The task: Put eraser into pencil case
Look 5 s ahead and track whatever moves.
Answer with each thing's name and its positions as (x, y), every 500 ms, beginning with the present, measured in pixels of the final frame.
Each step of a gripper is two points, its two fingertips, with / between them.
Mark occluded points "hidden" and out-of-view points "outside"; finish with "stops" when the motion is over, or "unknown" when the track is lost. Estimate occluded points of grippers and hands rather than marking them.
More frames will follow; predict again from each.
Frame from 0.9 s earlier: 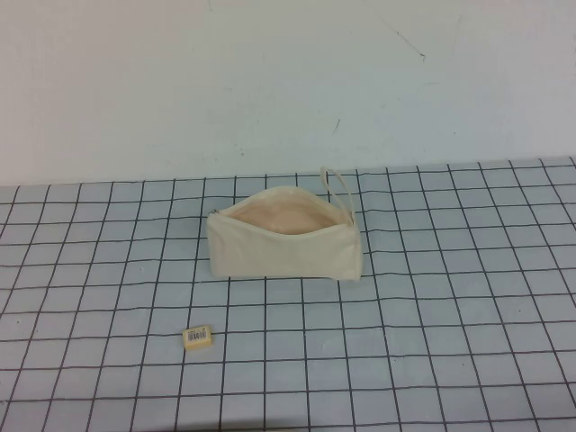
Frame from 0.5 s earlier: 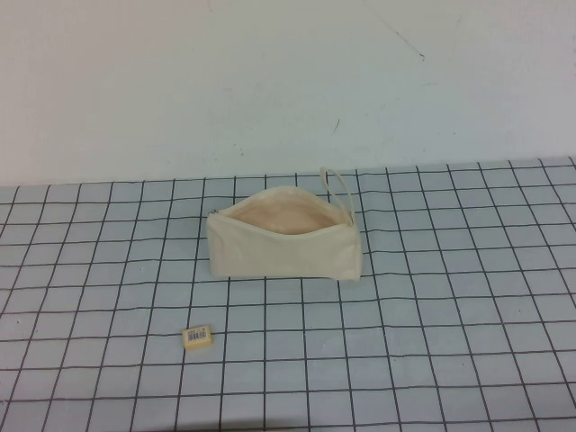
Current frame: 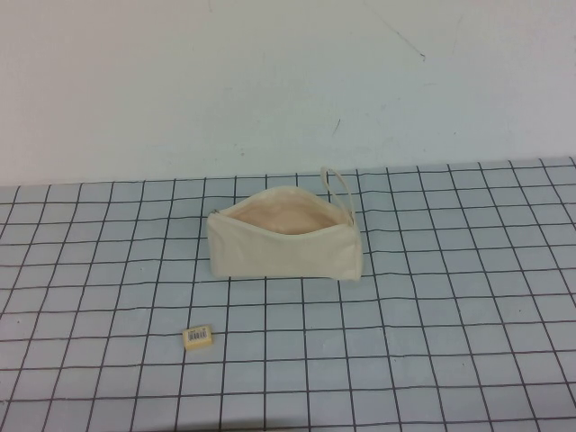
robot's left gripper: outside outside outside outside outside outside outside (109, 356)/(109, 356) (160, 299)/(163, 300) (178, 317)/(197, 331) (190, 323)/(211, 340)

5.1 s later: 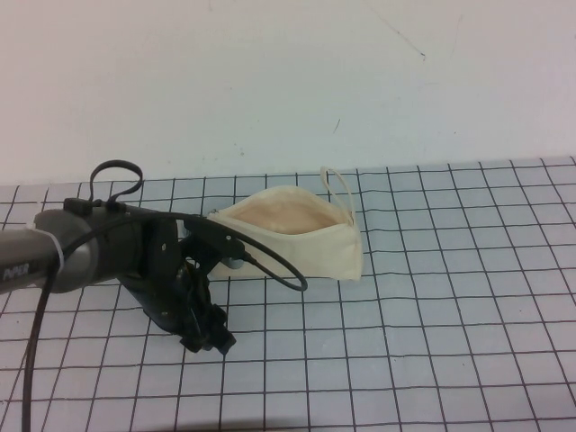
small yellow eraser: (197, 337) (189, 347) (231, 255) hidden hidden hidden hidden hidden hidden hidden hidden
robot's left gripper: (190, 324)/(211, 341) (193, 334)/(204, 343) (229, 246)/(242, 253) (256, 180)/(281, 192) (234, 76)/(234, 76) (103, 31)/(104, 31) (69, 274)/(69, 275) (78, 402)/(78, 403) outside outside outside

